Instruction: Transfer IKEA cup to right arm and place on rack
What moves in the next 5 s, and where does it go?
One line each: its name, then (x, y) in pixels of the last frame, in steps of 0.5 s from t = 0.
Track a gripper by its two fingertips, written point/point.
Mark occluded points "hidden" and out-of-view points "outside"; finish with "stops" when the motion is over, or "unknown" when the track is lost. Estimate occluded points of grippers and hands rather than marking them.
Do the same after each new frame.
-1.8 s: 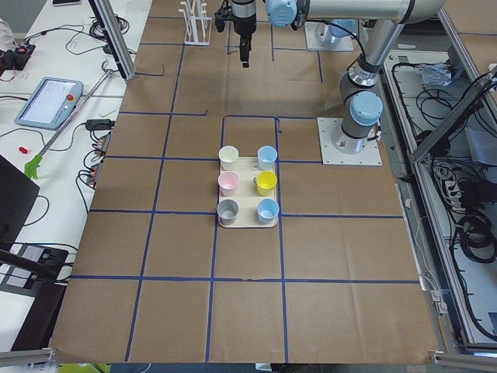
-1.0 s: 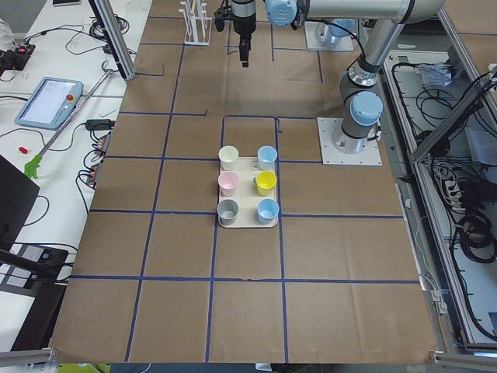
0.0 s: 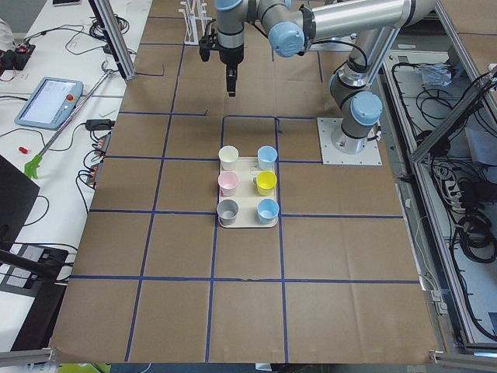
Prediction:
cream white cup: (228, 158) (228, 158) (228, 158) (228, 158) (228, 158) (228, 158) (228, 158) (228, 158) (229, 153) (229, 146) (226, 135)
robot's left gripper: (232, 98)/(233, 80) (225, 128)/(225, 108) (225, 140)/(225, 122) (234, 149)/(234, 132) (236, 155)/(236, 138) (233, 155)/(234, 138) (232, 156)/(233, 139) (232, 157)/(232, 141) (231, 155)/(232, 148) (229, 149)/(229, 148) (233, 126)/(233, 125)
robot's right gripper: outside outside outside outside (220, 4)/(227, 4) (219, 8)/(228, 14) (226, 10)/(234, 22) (233, 10)/(241, 24) (234, 5)/(241, 21) (234, 3)/(240, 19) (233, 1)/(239, 18)

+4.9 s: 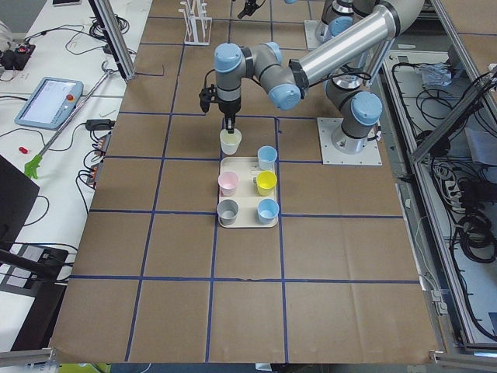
cream white cup: (230, 141) (216, 119) (203, 96) (194, 74) (194, 54) (193, 33) (208, 32) (216, 30) (219, 27) stops
robot's left gripper: (231, 133)/(231, 133) (231, 112)/(231, 111) (212, 98)/(212, 97) (189, 58)/(189, 57) (184, 34)/(184, 33) (204, 30)/(204, 30) (221, 33)/(222, 33) (227, 27)/(228, 27) stops
robot's right gripper: (233, 2)/(239, 18) (232, 2)/(238, 18) (232, 3)/(238, 19) (232, 4)/(238, 20) (232, 4)/(239, 20) (232, 5)/(239, 20) (231, 8)/(239, 23) (231, 4)/(241, 20) (231, 3)/(241, 19) (226, 8)/(236, 24) (222, 12)/(232, 28)

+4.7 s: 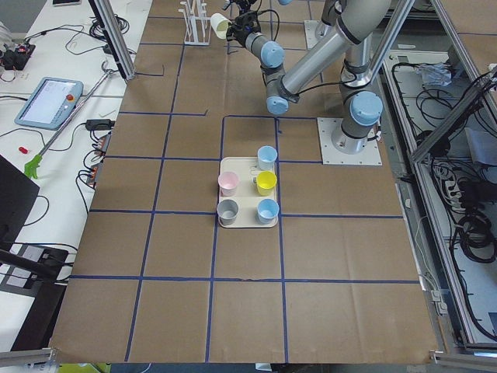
cream white cup: (221, 26) (221, 26) (221, 26) (221, 26) (221, 26) (221, 27) (221, 27) (221, 27) (216, 22) (207, 15) (198, 7)
robot's left gripper: (230, 25)/(231, 25) (230, 25)/(231, 25) (230, 25)/(231, 25) (230, 25)/(231, 25) (230, 25)/(230, 25) (230, 25)/(230, 25) (230, 25)/(230, 25) (227, 25)/(232, 23) (222, 29)/(239, 22) (211, 43)/(228, 32) (191, 63)/(205, 48)
robot's right gripper: (224, 12)/(234, 27) (220, 13)/(230, 29) (215, 15)/(226, 30) (213, 15)/(224, 31) (213, 18)/(224, 33) (213, 19)/(223, 33) (214, 22)/(222, 32) (214, 22)/(222, 32) (213, 21)/(221, 32) (206, 15)/(213, 25) outside/(198, 7)

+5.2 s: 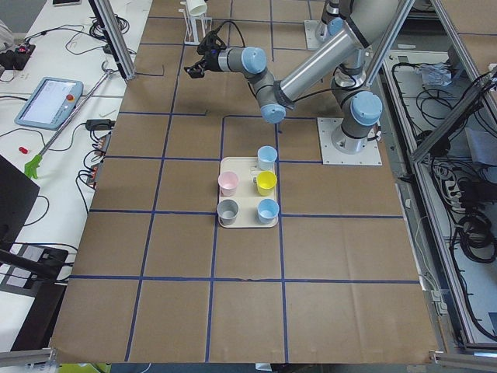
cream white cup: (196, 5) (190, 1) (186, 0) (181, 0) (178, 0) (180, 3) (183, 6) (183, 17) stops
robot's left gripper: (186, 69)/(198, 53) (180, 79)/(188, 62) (199, 76)/(202, 60) (225, 69)/(227, 53) (233, 67)/(234, 51) (246, 85)/(245, 69) (259, 109)/(257, 92) (277, 130)/(275, 112) (276, 141)/(274, 123) (272, 150)/(270, 132) (268, 156)/(267, 138)
robot's right gripper: outside/(195, 4) outside outside outside outside (176, 2)/outside (178, 4)/outside (178, 3)/outside outside outside outside

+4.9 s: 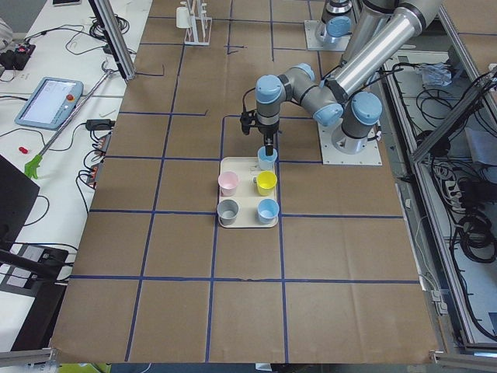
light blue cup: (266, 158) (266, 158) (266, 158) (265, 159) (260, 157) (250, 147) (233, 126) (204, 96) (185, 61) (186, 43) (195, 33)
robot's left gripper: (269, 155)/(268, 137) (270, 158)/(269, 141) (270, 160)/(269, 142) (268, 156)/(267, 148) (261, 151)/(261, 151) (251, 138)/(251, 138) (236, 117)/(236, 117) (205, 85)/(205, 84) (188, 51)/(189, 50) (191, 35)/(191, 34) (207, 28)/(208, 28)
robot's right gripper: outside outside outside/(217, 11) outside/(221, 14) stops

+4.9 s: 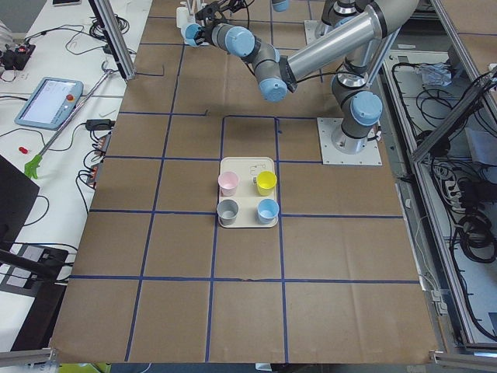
light blue cup: (192, 34) (202, 29) (211, 25) (221, 20) stops
robot's left gripper: (202, 30)/(202, 30) (219, 23)/(220, 23) (226, 21)/(226, 21) (230, 18)/(230, 18) stops
robot's right gripper: outside/(221, 11) outside/(222, 14) outside/(225, 16) (218, 1)/(228, 20) (218, 4)/(229, 23) (217, 4)/(229, 23) (215, 5)/(227, 24) (213, 9)/(226, 27) (213, 11)/(226, 29) stops

